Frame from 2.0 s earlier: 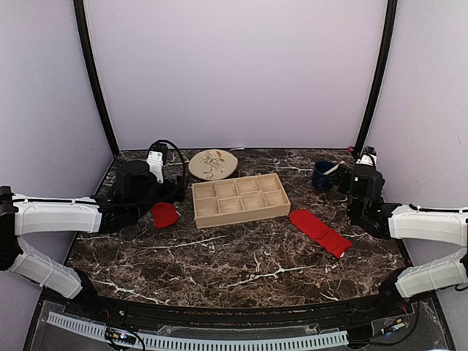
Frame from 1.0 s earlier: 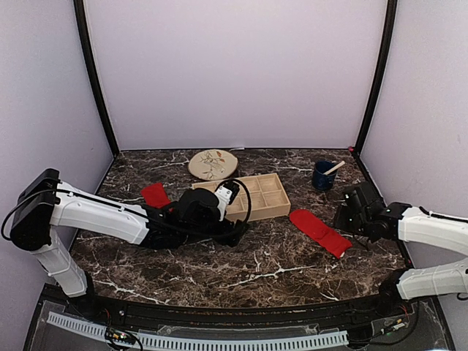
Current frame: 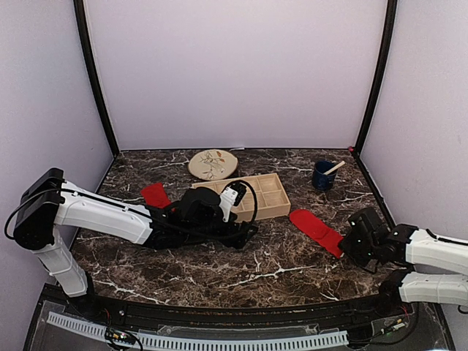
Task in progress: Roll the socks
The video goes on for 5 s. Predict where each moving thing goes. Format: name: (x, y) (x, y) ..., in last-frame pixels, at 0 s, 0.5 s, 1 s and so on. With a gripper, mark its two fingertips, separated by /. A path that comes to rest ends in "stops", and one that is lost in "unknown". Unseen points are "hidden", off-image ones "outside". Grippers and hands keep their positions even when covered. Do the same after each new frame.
red sock: (320, 232) (320, 232) (329, 224) (338, 217) (319, 227) (288, 240) (271, 251) hidden hidden hidden (269, 252)
robot's left gripper: (236, 217)/(257, 229) (235, 214)/(257, 227) (232, 213)/(254, 226) (230, 211)/(253, 223) (223, 209)/(246, 218) (199, 211)/(224, 217) (185, 213)/(212, 217) (190, 219)/(215, 224) (192, 223)/(215, 227) (193, 225)/(216, 229) (195, 226)/(218, 229)
robot's right gripper: (340, 242)/(350, 252) (338, 240)/(347, 250) (340, 243)/(341, 244) (351, 209)/(352, 209) (334, 196)/(335, 196) (260, 237)/(262, 236) (235, 247)/(247, 241) (234, 259)/(247, 252) (234, 263)/(244, 257) (235, 260)/(240, 257) (238, 260)/(240, 259)

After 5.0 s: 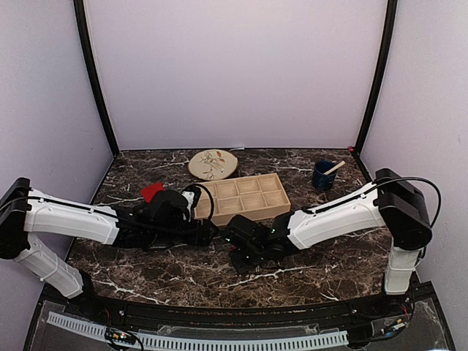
red sock: (269, 252) (269, 252) (270, 253) (271, 253) (271, 254) (271, 254) (271, 254) (271, 254) (266, 253) (261, 252) (257, 251)
robot's left gripper: (196, 226)/(218, 230) (209, 232)/(227, 238) (229, 247)/(240, 256) (236, 256)/(243, 264) (242, 255)/(248, 263) (246, 259)/(250, 263) (249, 261)/(250, 262) (244, 264)/(245, 264) (238, 269)/(239, 270) (228, 269)/(235, 272) (227, 269)/(235, 272)
robot's right gripper: (239, 260)/(240, 259) (248, 262)/(248, 262) (251, 266)/(251, 266) (253, 266)/(253, 266) (255, 269)/(255, 270) (256, 270)/(256, 270) (261, 263)/(268, 264) (279, 255)/(286, 255) (279, 243)/(286, 243) (268, 236)/(275, 236) (258, 234)/(265, 233)

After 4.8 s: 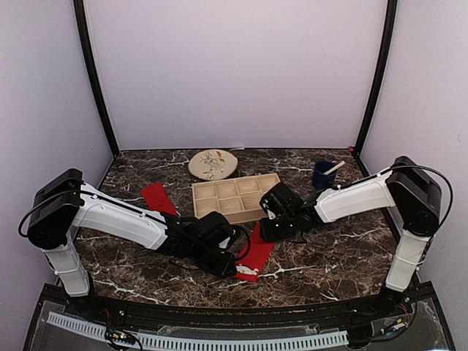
robot's left gripper: (227, 269)/(235, 272) (228, 269)/(236, 271) (229, 269)/(236, 271) (230, 270)/(238, 272) (231, 270)/(239, 273) (231, 270)/(239, 273) (231, 270)/(239, 273) (232, 271)/(239, 273) (233, 271)/(240, 274) (232, 269)/(242, 272) (218, 262)/(230, 264)
robot's right gripper: (260, 235)/(267, 234) (259, 235)/(268, 234) (265, 246)/(276, 241) (255, 276)/(266, 265) (250, 286)/(258, 273) (247, 289)/(254, 274) (251, 285)/(257, 270) (251, 283)/(256, 270) (250, 281)/(253, 269) (250, 279)/(251, 276) (251, 276)/(252, 274)

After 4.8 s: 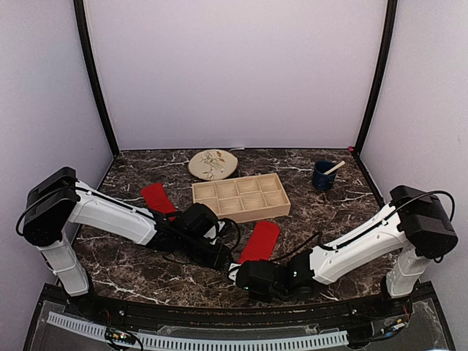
red sock: (259, 246) (259, 247) (260, 248) (263, 253) (265, 254) (265, 255) (265, 256) (265, 256) (265, 256) (265, 256) (262, 255)
robot's left gripper: (222, 263)/(234, 265) (216, 262)/(228, 264) (219, 261)/(229, 264) (227, 265)/(236, 269) (236, 268)/(242, 275) (239, 263)/(245, 273) (243, 267)/(247, 276) (247, 272)/(249, 277) (250, 275)/(251, 278) (253, 275)/(253, 277) (254, 278)/(255, 279)
robot's right gripper: (250, 277)/(251, 275) (252, 275)/(252, 273) (252, 273)/(252, 273) (255, 277)/(255, 277) (254, 276)/(255, 276) (256, 278)/(257, 278) (257, 279)/(258, 279) (259, 280)/(259, 280) (259, 281)/(260, 281) (259, 280)/(262, 279) (270, 274)/(274, 272)

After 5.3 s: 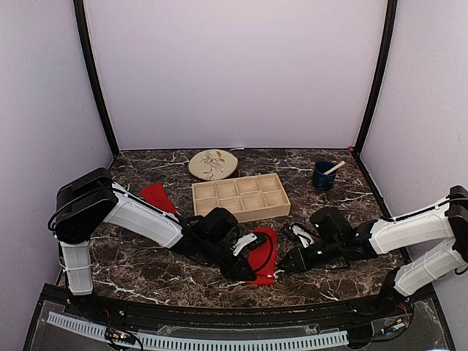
robot's left gripper: (253, 277)/(254, 278) (251, 275)/(251, 276) (248, 274)/(249, 275) (247, 275)/(248, 275) (247, 275)/(248, 276) (242, 271)/(247, 273) (231, 264)/(236, 266) (232, 262)/(236, 265) (236, 267)/(240, 273) (239, 269)/(242, 275) (242, 274)/(242, 275)
robot's right gripper: (278, 267)/(284, 265) (275, 275)/(281, 269) (262, 283)/(268, 272) (258, 283)/(263, 272) (259, 281)/(260, 280) (256, 282)/(257, 281) (259, 278)/(260, 277) (258, 275)/(259, 275) (257, 281)/(258, 281) stops

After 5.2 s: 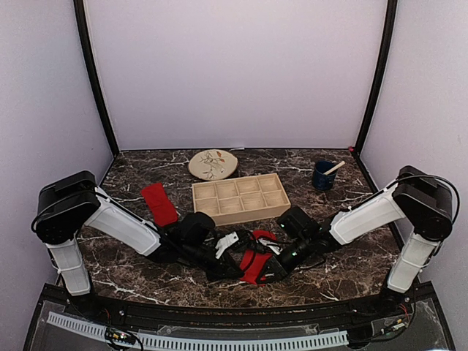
robot's left gripper: (242, 274)/(243, 275) (243, 272)/(243, 273) (243, 272)/(244, 273) (242, 271)/(242, 271) (241, 272)/(242, 272) (241, 273)/(242, 273) (239, 270)/(243, 271) (232, 262)/(237, 263) (236, 259)/(239, 263) (238, 257)/(243, 265) (244, 263)/(247, 273)
robot's right gripper: (258, 282)/(258, 281) (259, 278)/(263, 276) (270, 270)/(275, 267) (262, 277)/(267, 269) (256, 280)/(261, 270) (256, 280)/(258, 274) (256, 280)/(256, 278) (260, 274)/(261, 273) (261, 270)/(262, 270) (261, 277)/(261, 277) (260, 277)/(260, 277)

